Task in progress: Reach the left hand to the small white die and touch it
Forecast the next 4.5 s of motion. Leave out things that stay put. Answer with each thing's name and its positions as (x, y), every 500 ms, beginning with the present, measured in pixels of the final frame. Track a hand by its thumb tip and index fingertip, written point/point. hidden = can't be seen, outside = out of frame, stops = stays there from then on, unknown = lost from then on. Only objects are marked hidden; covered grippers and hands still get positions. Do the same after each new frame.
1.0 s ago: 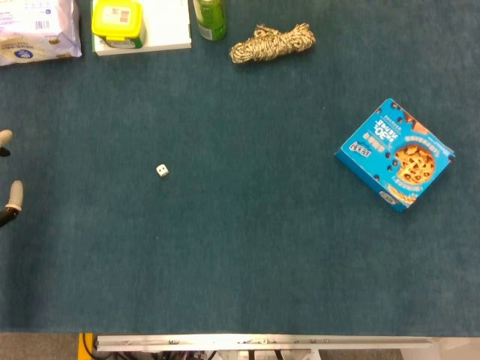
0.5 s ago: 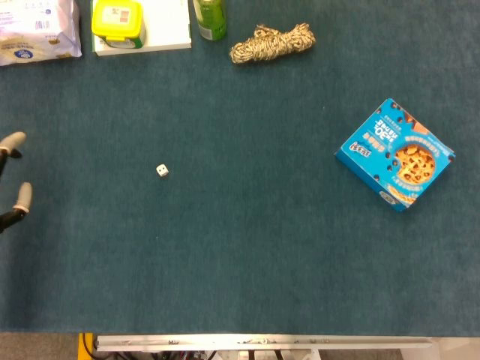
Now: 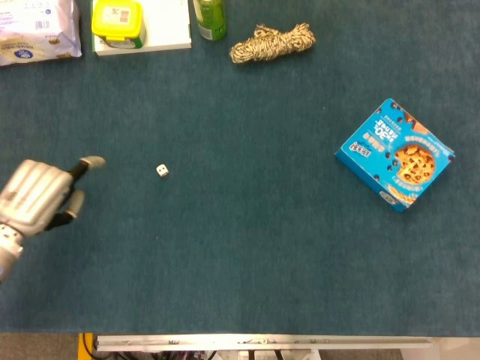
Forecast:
small white die: (162, 170) (162, 170) (163, 169) (170, 165) (174, 163) (175, 163) (179, 157) (184, 152) stops
left robot hand: (80, 192)/(103, 162) (116, 197)/(141, 180) (131, 190)/(155, 174) (141, 185)/(164, 168) (142, 183)/(166, 163) (138, 188)/(162, 168) (153, 184)/(177, 164) (160, 176)/(185, 153) (115, 162)/(133, 125) (36, 166)/(29, 107)

